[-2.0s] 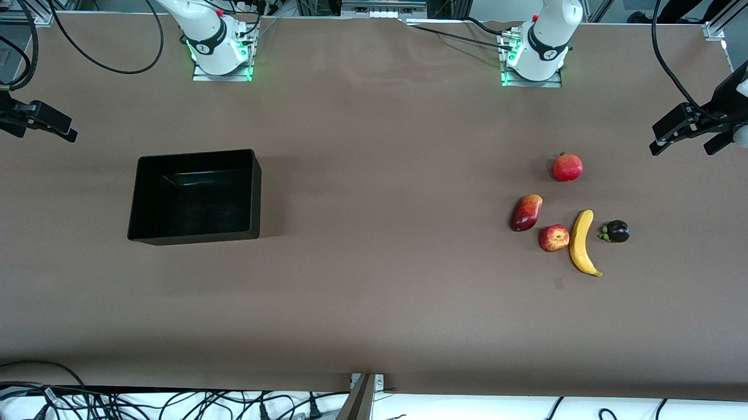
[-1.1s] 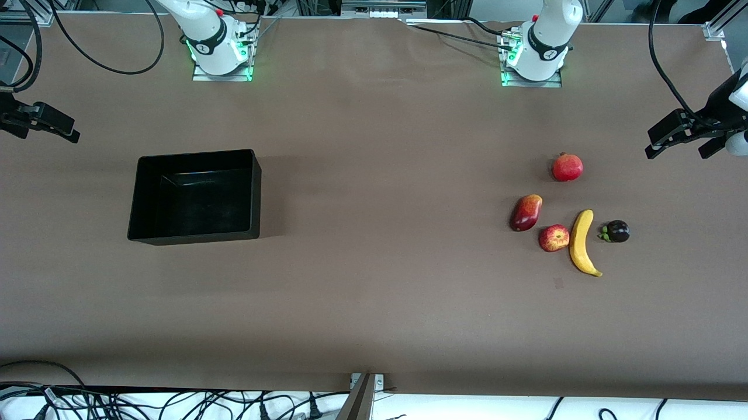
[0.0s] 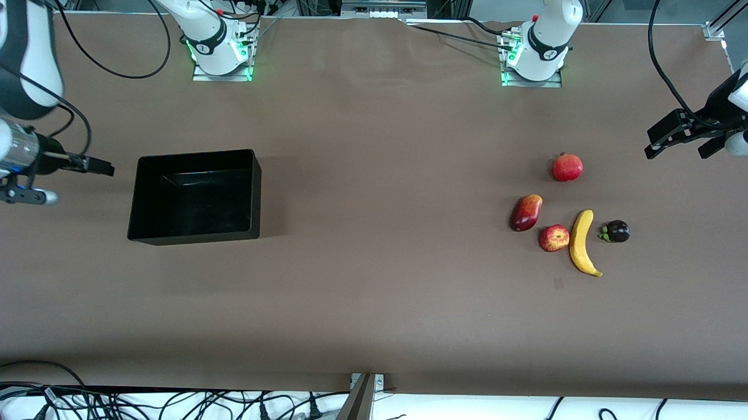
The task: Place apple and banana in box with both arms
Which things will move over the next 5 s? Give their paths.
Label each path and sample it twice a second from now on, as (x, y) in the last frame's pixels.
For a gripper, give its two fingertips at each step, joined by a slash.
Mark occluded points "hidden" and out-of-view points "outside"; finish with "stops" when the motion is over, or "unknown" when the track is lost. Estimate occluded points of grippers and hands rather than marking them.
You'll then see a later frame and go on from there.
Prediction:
black box: (195, 197) (195, 197) (195, 197) (195, 197) (194, 199) (199, 208) (211, 219) (329, 219) (405, 216) (422, 212) (439, 208)
robot's right gripper: (73, 166)/(111, 172) (104, 182)/(137, 187) (123, 191)/(154, 195) (133, 192)/(155, 195) (145, 192)/(147, 192) (138, 195)/(140, 196) (154, 205)/(156, 205) (266, 203)/(267, 203) (348, 199)/(350, 200) (388, 193)/(389, 193) (392, 197)/(394, 197)

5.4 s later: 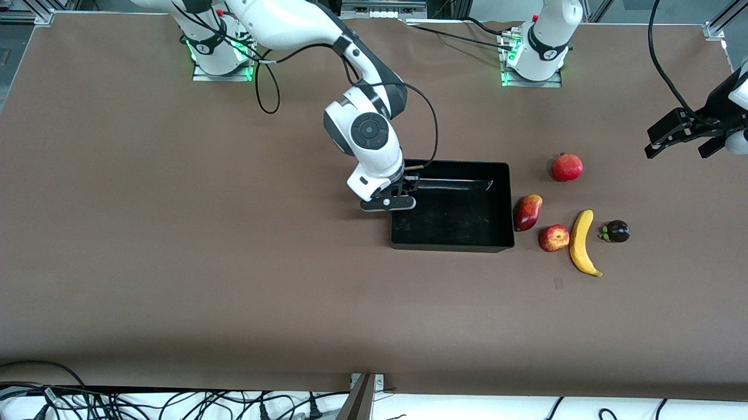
robot's left gripper: (648, 154)/(698, 154) (648, 154)/(698, 154) (648, 154)/(698, 154) (648, 154)/(697, 154) (648, 154)/(697, 154) (648, 154)/(697, 154) (647, 155)/(696, 155) (638, 164)/(685, 164) (613, 199)/(656, 199) (588, 233)/(626, 232) (570, 249)/(605, 249)
robot's right gripper: (386, 195)/(405, 193) (304, 192)/(342, 188) (168, 184)/(211, 181) (61, 144)/(108, 141) (64, 145)/(109, 141) (39, 133)/(87, 132) (36, 125)/(84, 124) (32, 124)/(81, 123) (31, 123)/(80, 122) stops

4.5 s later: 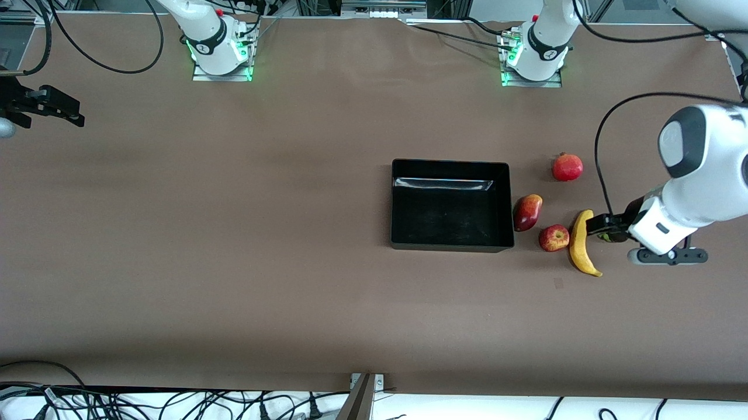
red-yellow apple: (554, 238) (554, 238) (554, 238) (554, 238) (554, 238) (554, 238) (553, 238) (550, 234) (546, 231) (538, 225) (502, 202)
robot's left gripper: (588, 233)/(626, 232) (571, 249)/(605, 249) (558, 252)/(590, 251) (550, 247)/(581, 248) (543, 247)/(574, 246) (537, 242)/(567, 242) (539, 243)/(564, 243) (539, 245)/(561, 245) (541, 246)/(562, 245) (527, 231)/(550, 228) (492, 208)/(515, 205)

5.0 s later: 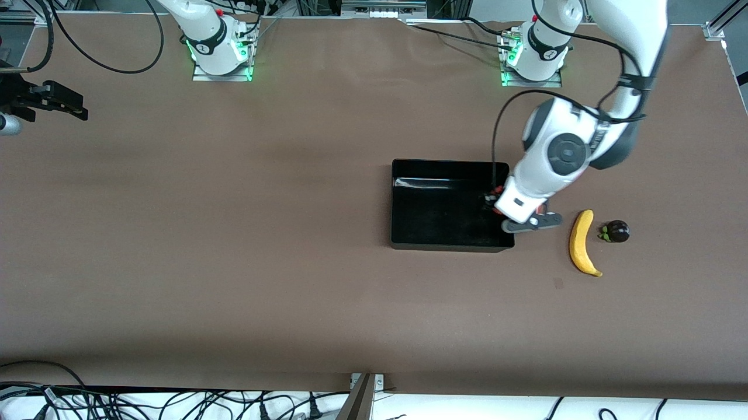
red-yellow apple: (500, 201) hidden hidden hidden hidden hidden hidden hidden (430, 178) stops
robot's left gripper: (489, 207)/(512, 204) (453, 190)/(475, 188) (428, 181)/(450, 181) (422, 182)/(443, 182) (419, 185)/(439, 185) (418, 185)/(439, 185) (414, 186)/(442, 185) (417, 184)/(448, 181) (463, 178)/(498, 177) (539, 202)/(576, 203) (572, 228)/(609, 230)

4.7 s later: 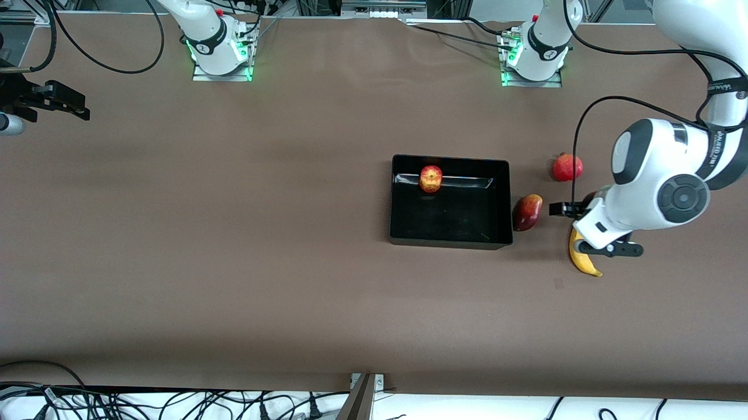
yellow banana: (582, 243) (582, 243) (582, 243) (582, 243) (582, 243) (584, 244) (584, 243) (567, 229) (543, 211) (506, 196) (493, 192)
robot's left gripper: (555, 212)/(592, 214) (583, 239)/(619, 241) (576, 249)/(609, 253) (569, 251)/(601, 255) (563, 249)/(594, 252) (571, 251)/(587, 252) (572, 251)/(585, 252) (554, 235)/(567, 234) (529, 221)/(542, 219) (490, 206)/(503, 203) (482, 203)/(494, 200)

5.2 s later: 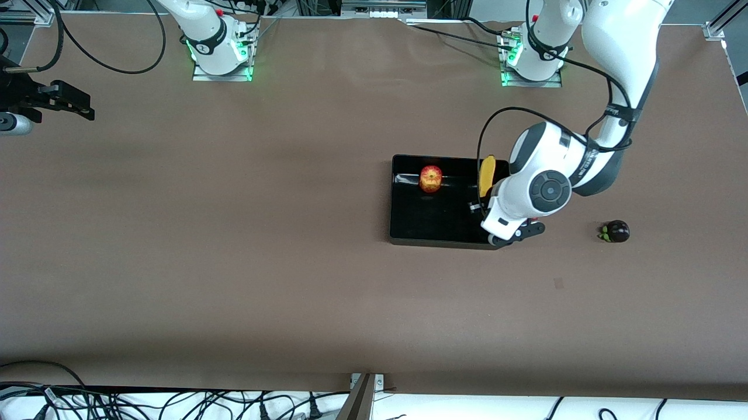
yellow banana: (489, 194) (480, 197) (478, 201) (476, 204) (475, 208) (475, 210) stops
robot's left gripper: (476, 205)/(488, 202) (468, 208)/(480, 205) (465, 213)/(477, 210) (464, 217)/(475, 213) (464, 220)/(475, 217) (464, 223)/(475, 220) (466, 224)/(477, 221) (462, 227)/(488, 218) (465, 213)/(495, 202) (482, 202)/(516, 190) (543, 190)/(583, 179)

